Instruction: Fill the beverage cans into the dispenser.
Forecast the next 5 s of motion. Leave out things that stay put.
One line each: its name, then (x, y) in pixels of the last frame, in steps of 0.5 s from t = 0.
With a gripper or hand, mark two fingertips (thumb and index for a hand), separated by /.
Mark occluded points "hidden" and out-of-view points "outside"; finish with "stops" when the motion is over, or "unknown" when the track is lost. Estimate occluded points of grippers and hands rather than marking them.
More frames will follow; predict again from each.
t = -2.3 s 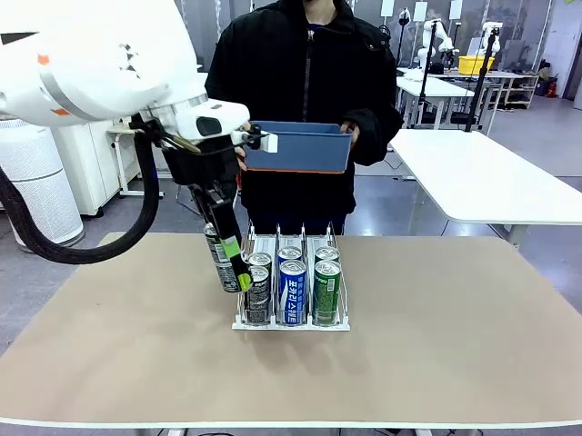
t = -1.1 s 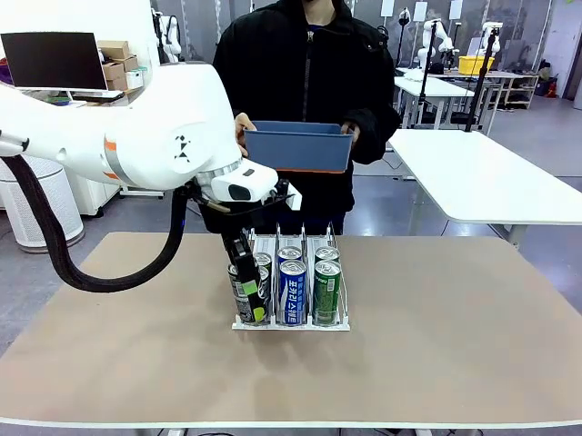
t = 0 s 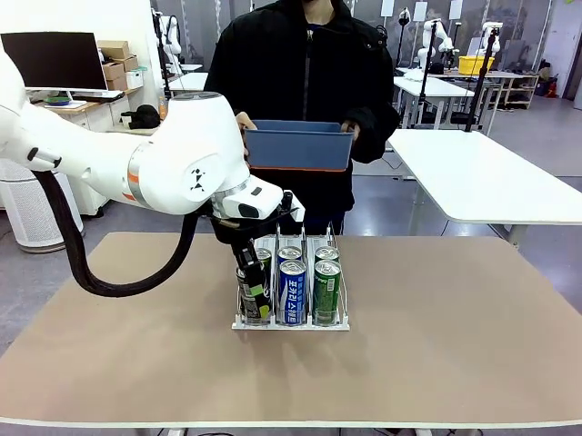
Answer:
black beverage can: (258, 288) (259, 278) stops
black beverage can: (260, 276) (262, 267) stops
robot's left gripper: (257, 292)/(250, 274) (255, 283)/(249, 266) (255, 282)/(248, 266) (257, 296)/(250, 279) (258, 296)/(251, 279) (261, 291)/(250, 265) (261, 271)/(245, 245) (261, 271)/(245, 245) (261, 272)/(245, 246) (247, 255)/(240, 229) (166, 172)/(168, 150)

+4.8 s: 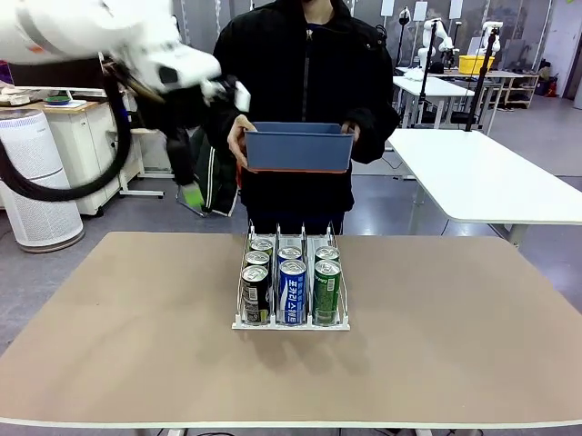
blue Pocari Sweat can: hidden hidden hidden hidden hidden (296, 138) (260, 86) (201, 104) (200, 115) (198, 116) (196, 117)
hand on the left: (256, 130)/(246, 163) (257, 127)/(248, 161) (256, 128)/(246, 162) (257, 128)/(247, 167) (277, 129)/(269, 152) (296, 131)/(290, 137) (261, 84)/(258, 92) (224, 103)/(194, 117) (223, 115)/(193, 128) (221, 116)/(191, 130) (219, 118)/(188, 131)
robot's left gripper: (200, 208)/(199, 185) (127, 115)/(124, 92) (102, 41)/(80, 14) (96, 29)/(71, 1) (95, 24)/outside stops

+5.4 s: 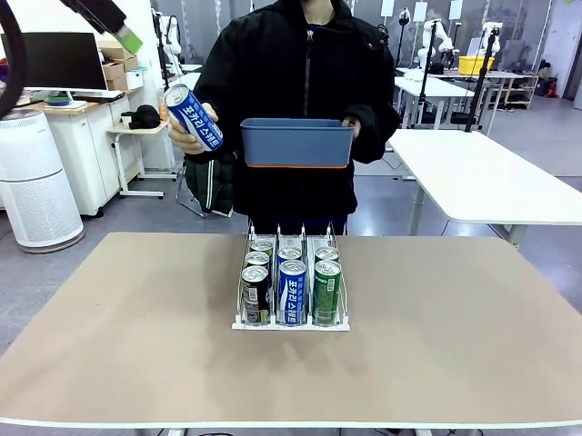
hand on the left: (217, 119)/(186, 133) (216, 120)/(185, 134) (215, 121)/(183, 135) (214, 120)/(183, 134) (213, 121)/(182, 134) (212, 120)/(181, 133) (211, 119)/(180, 133) (209, 119)/(178, 132) (208, 117)/(175, 132) (209, 110)/(171, 133) (214, 94)/(143, 125)
robot's left gripper: (134, 46)/(107, 27) (167, 75)/(140, 62) (186, 86)/(160, 77) (191, 96)/(165, 87) (195, 106)/(169, 97) (195, 113)/(169, 105) (194, 113)/(171, 105) (190, 112)/(183, 110) (189, 113)/(173, 106) stops

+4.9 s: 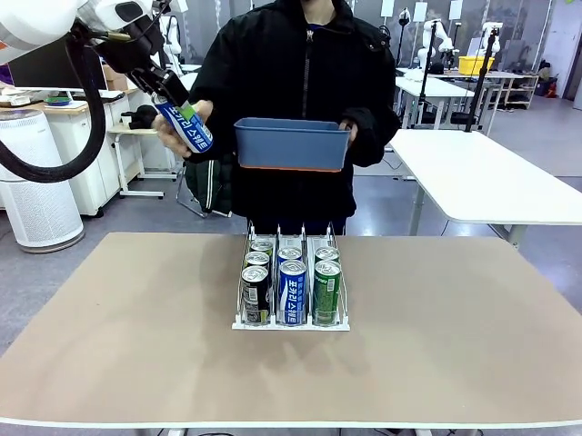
blue Pocari Sweat can: (183, 121) (183, 121) (183, 121) (183, 121) (193, 134) (228, 173) (255, 207) (259, 218) (273, 231) (294, 250) (296, 270)
hand on the left: (210, 104)/(167, 134) (218, 100)/(182, 158) (218, 98)/(187, 159) (247, 128)/(232, 166) (256, 131)/(245, 163) (257, 128)/(247, 159) (259, 129)/(249, 160) outside outside (258, 130)/(248, 163) outside
robot's left gripper: (190, 114)/(174, 107) (190, 115)/(174, 108) (190, 115)/(174, 108) (190, 115)/(174, 108) (196, 124)/(176, 119) (238, 160)/(217, 151) (270, 205)/(252, 195) (267, 203)/(250, 193) (281, 225)/(262, 212) (313, 247)/(295, 229) (311, 273)/(299, 252)

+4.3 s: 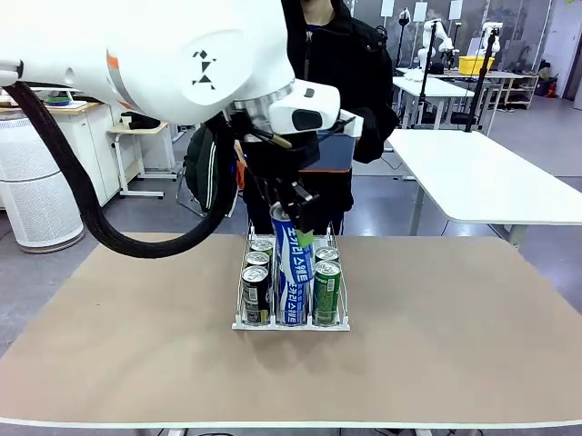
blue Pocari Sweat can: (293, 243) (295, 262) (296, 280) (295, 286) (292, 286) (289, 284) (290, 281) (291, 286) (294, 292) stops
blue Pocari Sweat can: (292, 292) (292, 292) (292, 292) (292, 292) (292, 292) (294, 288) (296, 278) stops
robot's left gripper: (303, 239)/(285, 222) (314, 263)/(299, 243) (307, 283)/(296, 261) (304, 289)/(295, 266) (301, 289)/(292, 267) (297, 288)/(287, 267) (295, 285)/(284, 266) (297, 288)/(286, 270) (304, 295)/(292, 277) (304, 294)/(293, 277) (305, 296)/(289, 271)

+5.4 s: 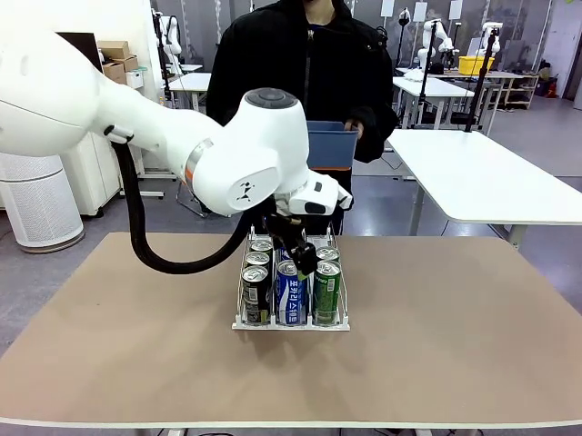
hand on the right: (346, 128)/(356, 144) (346, 129)/(356, 145) (346, 129)/(356, 145) (345, 128)/(355, 145) (345, 127)/(355, 144) (345, 128)/(355, 144) (346, 128)/(356, 145) (346, 129)/(356, 146) (346, 129)/(356, 146) (337, 118)/(349, 126) (321, 111)/(329, 109)
robot's left gripper: (303, 276)/(280, 247) (310, 270)/(284, 241) (309, 270)/(283, 242) (304, 259)/(280, 228) (246, 185)/(231, 151) (176, 118)/(170, 83) (140, 94)/(128, 60) (132, 86)/(119, 53) (119, 41)/(102, 18) (118, 31)/(98, 9) (118, 31)/(99, 9)

